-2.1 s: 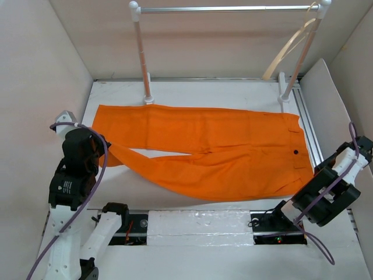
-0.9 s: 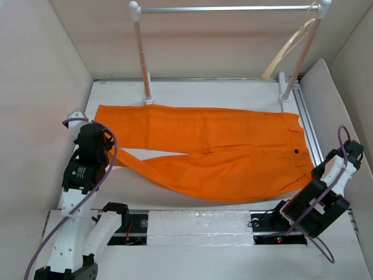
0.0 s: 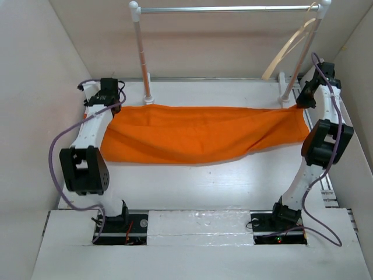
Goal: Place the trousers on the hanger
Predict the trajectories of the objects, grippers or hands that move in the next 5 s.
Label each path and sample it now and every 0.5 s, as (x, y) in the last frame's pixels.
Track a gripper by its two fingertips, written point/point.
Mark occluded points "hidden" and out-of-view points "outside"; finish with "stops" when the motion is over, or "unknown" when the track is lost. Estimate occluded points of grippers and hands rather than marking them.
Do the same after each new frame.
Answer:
orange trousers: (200, 133) (201, 126) (202, 125) (202, 125) (202, 124) (197, 143) (194, 149) stops
robot's left gripper: (95, 118)/(97, 117) (105, 104)/(111, 101) (98, 128)/(111, 118) (102, 152)/(110, 139) (108, 141)/(109, 139) (94, 165)/(95, 163) (94, 154)/(96, 151) (109, 135)/(110, 134) (95, 139)/(95, 137) (161, 135)/(163, 133) (183, 162)/(185, 162)
robot's right gripper: (301, 107)/(301, 107) (289, 100)/(295, 103) (295, 106)/(306, 113) (281, 129)/(290, 136) (282, 132)/(282, 132) (288, 143)/(288, 143) (288, 154)/(294, 160) (287, 142)/(293, 147) (300, 149)/(310, 159) (296, 155)/(302, 163) (292, 119)/(293, 119)

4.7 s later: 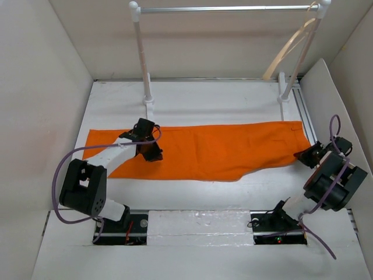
orange trousers: (196, 152) (199, 153) (209, 154) (210, 155) (186, 160) (174, 163) (173, 160) (173, 154) stops
robot's left gripper: (161, 158)/(163, 157) (193, 168)/(195, 168) (234, 173)/(236, 173) (211, 163)/(213, 163) (113, 106)/(115, 104) (121, 124)/(124, 122) (137, 158)/(139, 156) (129, 157)/(130, 155) (135, 113)/(136, 112) (182, 113)/(186, 112) (176, 126)/(182, 125)
robot's right gripper: (295, 154)/(295, 154) (304, 102)/(304, 102) (310, 102)/(310, 102) (263, 101)/(263, 101) (161, 111)/(162, 111) (154, 157)/(158, 153) (226, 160)/(235, 158) (224, 140)/(227, 139) (264, 77)/(265, 77) (276, 58)/(284, 60) (275, 51)/(279, 52)

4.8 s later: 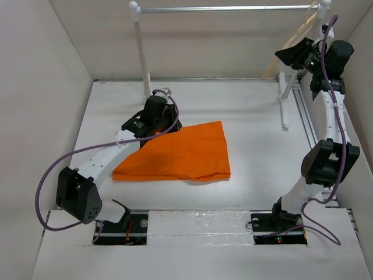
wooden hanger: (293, 40) (297, 40) (296, 45) (296, 46) (295, 45) (295, 39) (288, 49) (263, 93) (255, 110) (253, 131) (238, 151)
robot's left gripper: (176, 125)/(181, 125) (177, 126)/(183, 125) (177, 126)/(183, 125) (177, 128)/(184, 127) (179, 131)/(186, 130) (180, 130)/(186, 129) (197, 98)/(207, 97) (235, 98)/(248, 98) (243, 112)/(252, 112) (250, 126)/(252, 126) (231, 151)/(234, 150)
robot's right gripper: (276, 53)/(280, 54) (271, 55)/(275, 56) (285, 51)/(292, 51) (286, 52)/(293, 53) (292, 52)/(299, 54) (280, 54)/(280, 54) (272, 69)/(272, 69) (251, 116)/(251, 116) (246, 133)/(246, 133) (244, 152)/(245, 152) (248, 149)/(248, 149)

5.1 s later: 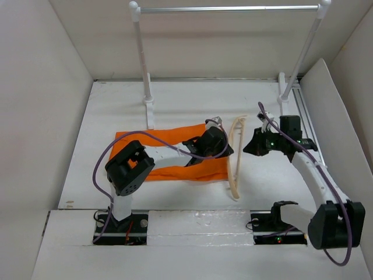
orange trousers: (173, 154) (173, 154) (186, 152) (210, 148) (212, 151) (211, 150) (211, 134) (212, 126) (217, 112) (222, 105) (270, 69)
wooden hanger: (234, 155) (228, 151) (222, 152) (215, 155) (208, 155) (206, 153) (214, 126) (214, 113) (215, 101) (227, 88) (273, 47)
robot's left gripper: (231, 150)/(233, 150) (223, 150)/(225, 149) (220, 149)/(223, 148) (211, 149)/(213, 149) (204, 151)/(207, 151) (202, 150)/(205, 149) (214, 119)/(217, 119) (215, 104)/(218, 104) (215, 95)/(218, 95) (204, 55)/(228, 53) (178, 106)/(202, 106)
robot's right gripper: (243, 149)/(243, 149) (225, 157)/(229, 157) (227, 154)/(227, 154) (258, 137)/(258, 137) (264, 147)/(264, 147) (261, 150)/(261, 150) (237, 121)/(246, 116) (199, 137)/(206, 133) (198, 125)/(198, 125) (212, 101)/(212, 101) (253, 54)/(254, 54)

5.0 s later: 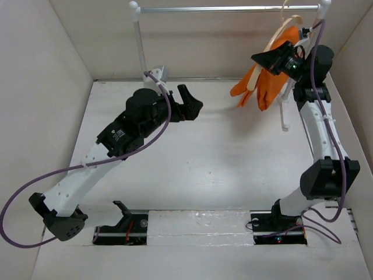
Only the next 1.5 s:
orange trousers: (270, 69) (265, 69) (269, 70) (262, 71)
wooden hanger: (273, 47) (273, 45) (279, 49) (285, 51)
robot's left gripper: (179, 103)/(202, 102) (173, 122)/(196, 120) (177, 121)/(199, 119) (157, 103)/(177, 96)
robot's right gripper: (252, 56)/(252, 56) (258, 48)/(259, 48) (275, 44)/(281, 49) (257, 69)/(270, 59)

